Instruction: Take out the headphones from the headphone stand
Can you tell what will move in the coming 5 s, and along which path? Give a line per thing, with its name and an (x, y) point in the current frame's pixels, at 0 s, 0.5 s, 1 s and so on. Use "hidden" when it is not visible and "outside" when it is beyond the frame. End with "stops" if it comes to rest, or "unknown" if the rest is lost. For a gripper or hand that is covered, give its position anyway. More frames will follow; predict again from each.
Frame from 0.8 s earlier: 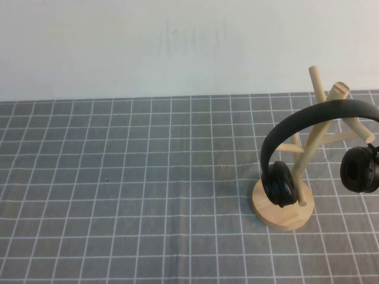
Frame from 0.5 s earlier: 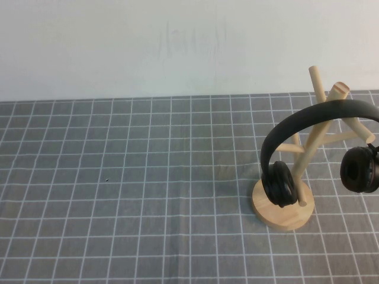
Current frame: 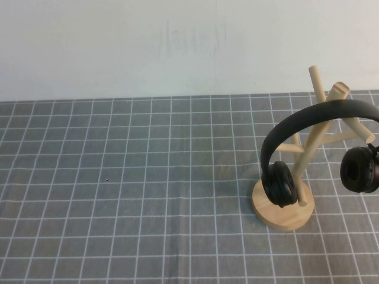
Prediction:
black headphones: (321, 150) (321, 150) (321, 150) (321, 150) (321, 150) (321, 149) (322, 149) (338, 162) (357, 179) (377, 195) (366, 201)

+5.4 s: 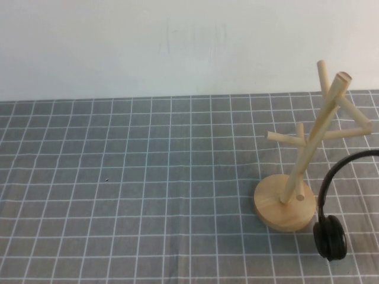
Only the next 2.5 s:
black headphones: (358, 205) (359, 233) stops

